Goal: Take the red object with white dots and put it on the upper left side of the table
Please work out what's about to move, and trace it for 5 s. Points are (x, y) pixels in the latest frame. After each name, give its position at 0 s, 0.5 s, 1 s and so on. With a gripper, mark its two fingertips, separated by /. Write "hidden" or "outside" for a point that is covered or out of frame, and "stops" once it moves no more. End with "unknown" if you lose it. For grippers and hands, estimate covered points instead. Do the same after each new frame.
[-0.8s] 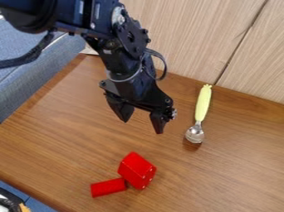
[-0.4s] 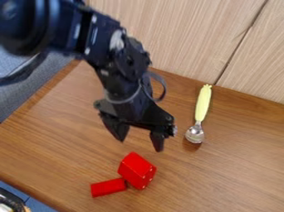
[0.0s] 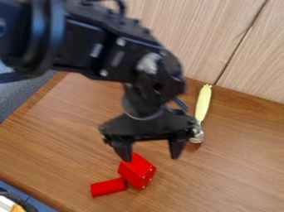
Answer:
red hexagonal block with white dots: (137, 170) (137, 170) (137, 170) (138, 170) (139, 170) (140, 139) (137, 108) (130, 85) (134, 76) (136, 72) (136, 71)
black robot gripper: (128, 162)/(175, 158) (128, 182)/(169, 168) (130, 193)/(166, 173) (132, 192)/(165, 173) (134, 190)/(164, 173) (128, 153)/(160, 146) (121, 116)/(152, 118) (115, 90)/(141, 96) (121, 81)/(142, 88) (118, 83)/(141, 89) (111, 90)/(135, 95)

